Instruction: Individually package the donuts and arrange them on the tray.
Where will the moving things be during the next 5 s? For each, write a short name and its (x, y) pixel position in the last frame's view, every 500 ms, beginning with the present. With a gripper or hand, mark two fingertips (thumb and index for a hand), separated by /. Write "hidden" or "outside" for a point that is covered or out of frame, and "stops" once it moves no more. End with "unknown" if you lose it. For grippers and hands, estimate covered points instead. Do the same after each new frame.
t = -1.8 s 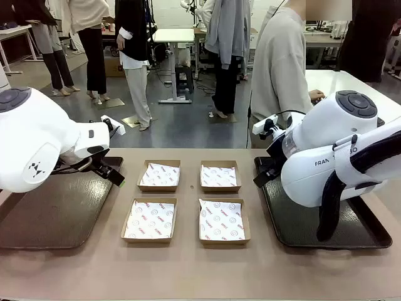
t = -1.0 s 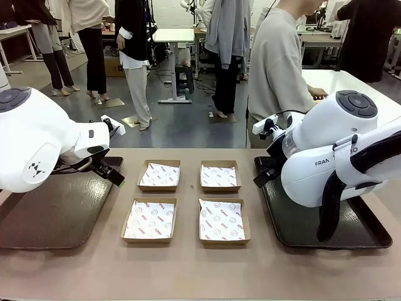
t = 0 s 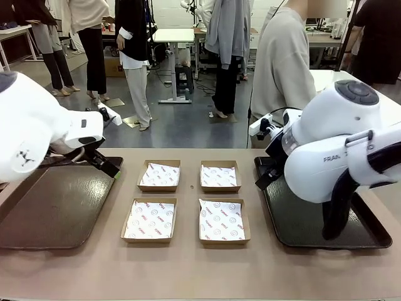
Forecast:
yellow frosted donut: hidden hidden (318, 92) (310, 92) (293, 95) (256, 92) (230, 95) (218, 102) (209, 107) (200, 109) (195, 112)
red frosted donut: hidden hidden (319, 99) (302, 97) (273, 97) (232, 92) (205, 92) (192, 97) (180, 103) (169, 106) (163, 110)
dark donut with pink and white sprinkles: hidden hidden hidden (323, 105) (290, 105) (240, 101) (202, 101) (183, 105) (173, 113) (165, 118) (160, 122)
chocolate donut: hidden hidden (338, 93) (329, 97) (310, 102) (265, 100) (228, 103) (211, 110) (204, 117) (199, 121) (195, 124)
small black serving tray: hidden hidden (330, 99) (320, 101) (296, 105) (251, 102) (217, 103) (200, 110) (191, 116) (184, 119) (179, 123)
hand on the left: outside outside (328, 107)/(327, 113) (311, 103)/(308, 110) (270, 108)/(263, 112) (221, 100)/(215, 102) (186, 98)/(180, 98) (168, 102)/(162, 101) (154, 109)/(148, 109) (143, 115)/(137, 116) (137, 120)/(130, 121)
hand on the right: outside outside (322, 87)/(329, 88) (326, 88)/(332, 90) (318, 98)/(323, 97) (280, 98)/(286, 99) (251, 104)/(257, 106) (238, 114)/(244, 116) (232, 119)/(239, 120) (227, 120)/(234, 121) (223, 122)/(230, 122)
robot's left gripper: (118, 176)/(98, 161) (90, 176)/(71, 158) (61, 185)/(44, 165) (68, 185)/(51, 168) (66, 155)/(61, 167) (28, 141)/(25, 166) outside/(3, 181) outside stops
robot's right gripper: (277, 170)/(258, 186) (303, 171)/(283, 188) (320, 182)/(299, 198) (317, 181)/(296, 194) (330, 163)/(327, 149) (365, 186)/(374, 163) (383, 200)/(394, 176) (389, 200)/outside stops

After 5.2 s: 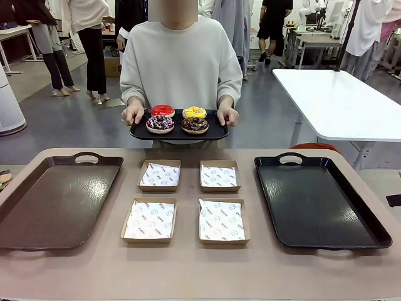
yellow frosted donut: (194, 114) (197, 108) (204, 108) (207, 108) stops
red frosted donut: (162, 112) (165, 107) (172, 106) (176, 106) stops
dark donut with pink and white sprinkles: (160, 124) (164, 120) (170, 119) (174, 118) (175, 117) stops
chocolate donut: (195, 125) (199, 120) (205, 120) (208, 120) (209, 119) stops
small black serving tray: (179, 125) (182, 120) (189, 120) (193, 119) stops
hand on the left: (137, 122)/(129, 124) (140, 118)/(133, 119) (147, 116)/(140, 118) (151, 116)/(145, 117) (153, 114)/(146, 116) stops
hand on the right: (222, 124)/(230, 124) (226, 119)/(233, 119) (232, 119)/(239, 119) (236, 119)/(242, 119) (236, 118)/(243, 119) (236, 117)/(243, 118) (236, 116)/(243, 117) (236, 116)/(243, 118) (235, 117)/(242, 118) (235, 117)/(242, 118) outside
robot's right gripper: (389, 201)/(400, 178) (389, 201)/(400, 178) (389, 201)/(400, 178) (382, 192)/(391, 169) (308, 125)/(297, 100) (269, 153)/(247, 141) (258, 165)/(233, 158) (261, 169)/(235, 163) (261, 168)/(236, 163) (259, 167)/(234, 162) (247, 166)/(221, 164)

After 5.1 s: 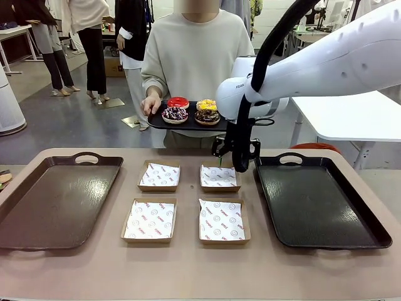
paper-lined cardboard box: (220, 176) (220, 176) (219, 177) (217, 176) (217, 161) (219, 147) (222, 140) stops
yellow frosted donut: (207, 106) (207, 106) (206, 105) (206, 105) (206, 106) (205, 106) (204, 107) (204, 108) (199, 88) (219, 130) (219, 133)
red frosted donut: (178, 103) (177, 103) (177, 103) (177, 103) (176, 103) (175, 104) (174, 106) (174, 107) (177, 109) stops
dark donut with pink and white sprinkles: (175, 115) (174, 115) (174, 115) (174, 115) (173, 115) (171, 116) (170, 118) (171, 121) (175, 123) stops
hand on the left: (154, 113)/(147, 115) (153, 113)/(147, 115) (153, 113)/(147, 115) (153, 113)/(146, 115) (152, 112)/(145, 114) (165, 109)/(165, 106) (189, 103)/(200, 95) (194, 108)/(212, 107) (187, 93)/(207, 83) (211, 129)/(227, 126) (183, 124)/(191, 126)
robot's right gripper: (246, 168)/(220, 166) (240, 177)/(229, 176) (235, 177)/(233, 177) (236, 175)/(235, 175) (234, 163)/(233, 163) (241, 136)/(241, 136) (245, 134)/(244, 134) stops

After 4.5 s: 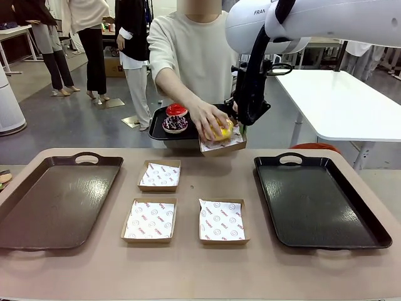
paper-lined cardboard box: (222, 137) (222, 138) (222, 139) (237, 138) (256, 137) (290, 145) (302, 157) (300, 160) stops
yellow frosted donut: (219, 130) (219, 133) (219, 137) (233, 137) (250, 136) (283, 145) (294, 157) stops
red frosted donut: (177, 110) (177, 112) (177, 113) (174, 112) (170, 110) (172, 108) (179, 106) (181, 105) stops
dark donut with pink and white sprinkles: (175, 124) (175, 125) (176, 125) (173, 124) (169, 121) (171, 119) (177, 118) (179, 116) stops
chocolate donut: (207, 122) (207, 123) (208, 123) (205, 122) (202, 120) (204, 119) (211, 118) (212, 117) stops
small black serving tray: (193, 122) (193, 123) (194, 124) (191, 123) (187, 121) (190, 120) (196, 118) (198, 117) stops
hand on the left: (211, 129)/(227, 126) (183, 124)/(191, 126) (155, 120)/(155, 126) (148, 118)/(145, 124) (146, 117)/(141, 120) (148, 115)/(143, 118) (154, 113)/(149, 116) (156, 111)/(151, 114) stops
robot's left gripper: outside outside outside outside (27, 144)/(20, 171) (89, 131)/(65, 150) (131, 141)/(103, 149) (142, 159)/(114, 160) (154, 167)/(129, 165) stops
robot's right gripper: (243, 132)/(242, 132) (243, 132)/(242, 132) (243, 132)/(242, 132) (243, 132)/(242, 132) (262, 129)/(261, 129) (320, 141)/(319, 141) (321, 158)/(320, 158) stops

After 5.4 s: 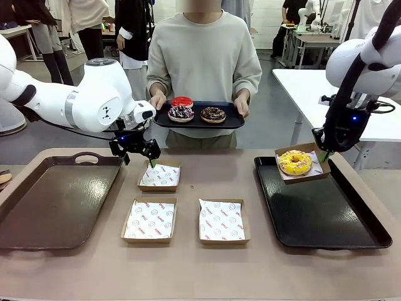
paper-lined cardboard box: (302, 163) (303, 165) (301, 170) (300, 171) stops
paper-lined cardboard box: (160, 176) (160, 176) (160, 176) (160, 176) (160, 176) (160, 176) (160, 176) (160, 176) (159, 176) (159, 172) (160, 160)
yellow frosted donut: (295, 163) (297, 165) (294, 170) stops
hand on the left: (158, 108)/(153, 112) (158, 110)/(153, 112) (159, 110)/(154, 113) (159, 110)/(154, 113) (158, 110)/(153, 113) (158, 110)/(152, 113) (159, 110)/(153, 112) (161, 110)/(154, 112) (161, 110)/(155, 112) (162, 110)/(155, 112) (165, 109)/(164, 110)
robot's left gripper: (154, 166)/(129, 164) (152, 168)/(128, 165) (155, 169)/(131, 166) (155, 168)/(131, 166) (155, 171)/(130, 169) (155, 173)/(131, 171) (150, 174)/(135, 173) (150, 174)/(136, 174) (144, 174)/(143, 174) (143, 172)/(143, 172) (139, 146)/(139, 146)
robot's right gripper: (322, 160)/(321, 160) (323, 162)/(323, 162) (320, 170)/(320, 170) (318, 169)/(318, 169) (316, 167)/(315, 167) (314, 167)/(313, 167) (319, 167)/(309, 165) (321, 167)/(307, 165) (328, 166)/(303, 161) (327, 163)/(303, 156) (355, 149)/(345, 126)

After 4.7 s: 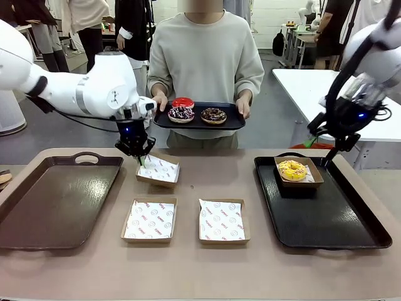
paper-lined cardboard box: (159, 170) (161, 153) (163, 136) (164, 130) (163, 130) (163, 130) (163, 131) (164, 132) (161, 131) (141, 125) (100, 130)
red frosted donut: (183, 103) (183, 103) (183, 103) (183, 102) (179, 99) (170, 118) (166, 132) (167, 132) (165, 132) (146, 126) (106, 132)
dark donut with pink and white sprinkles: (181, 115) (181, 115) (182, 115) (182, 116) (182, 119) (181, 121) (181, 120) (177, 118) (172, 118) (173, 118) (178, 117)
chocolate donut: (214, 116) (214, 116) (214, 117) (214, 118) (214, 120) (213, 121) (213, 120) (209, 118) (204, 118) (206, 118) (212, 118)
small black serving tray: (199, 116) (200, 116) (200, 116) (200, 117) (199, 119) (199, 120) (199, 120) (195, 119) (190, 119) (192, 119) (197, 118)
hand on the left: (162, 110)/(155, 112) (167, 108)/(170, 108) (172, 106)/(185, 105) (173, 104)/(191, 103) (167, 102)/(189, 101) (175, 118)/(180, 122) (174, 113)/(168, 118) (160, 101)/(155, 105) (150, 110)/(145, 114) (150, 112)/(145, 114) (156, 113)/(150, 115)
hand on the right: (241, 114)/(246, 117) (241, 114)/(246, 117) (241, 114)/(246, 117) (241, 114)/(246, 117) (240, 115)/(245, 118) (239, 115)/(244, 118) (239, 114)/(244, 118) (236, 115)/(241, 118) (231, 115)/(236, 119) (232, 115)/(238, 118) (238, 114)/(244, 117)
robot's left gripper: (142, 165)/(141, 165) (139, 137)/(139, 137) (144, 125)/(144, 125) (145, 125)/(145, 125) (145, 125)/(145, 125) (145, 125)/(145, 125) (145, 125)/(145, 125) (145, 125)/(145, 125) (145, 125)/(145, 125) (128, 118)/(127, 118) (78, 123)/(78, 123)
robot's right gripper: (328, 159)/(307, 147) (383, 148)/(380, 120) outside outside outside outside outside outside outside (396, 167)/(391, 137) (353, 157)/(332, 134)

